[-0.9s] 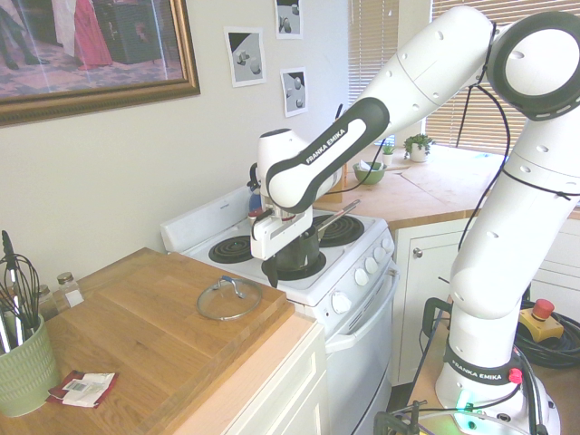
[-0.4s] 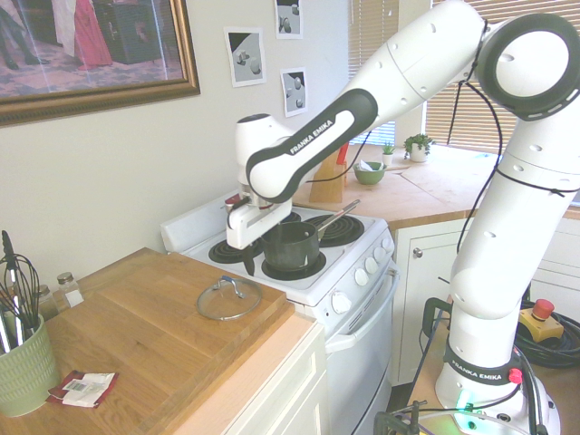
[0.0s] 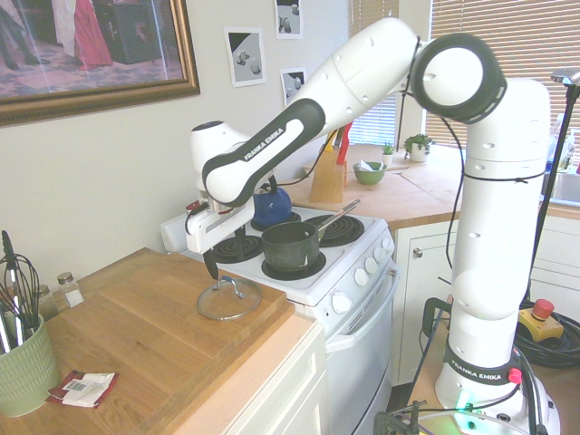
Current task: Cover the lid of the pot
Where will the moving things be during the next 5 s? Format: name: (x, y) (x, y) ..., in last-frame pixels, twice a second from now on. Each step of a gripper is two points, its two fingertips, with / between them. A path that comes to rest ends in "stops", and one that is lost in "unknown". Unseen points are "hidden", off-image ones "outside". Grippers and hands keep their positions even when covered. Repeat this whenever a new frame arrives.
glass pot lid: (229, 298) (229, 298) (229, 298) (229, 298) (230, 298) (229, 288) (227, 260) (247, 233) (277, 225) (287, 225) (288, 228)
robot gripper: (216, 279)/(243, 252) (218, 286)/(243, 262) (220, 293)/(242, 271) (225, 293)/(239, 278) (225, 292)/(231, 283) (224, 281)/(228, 276) (222, 252)/(226, 249) (241, 224)/(248, 222) (271, 217)/(276, 215) (281, 217)/(288, 215) (283, 221)/(289, 219)

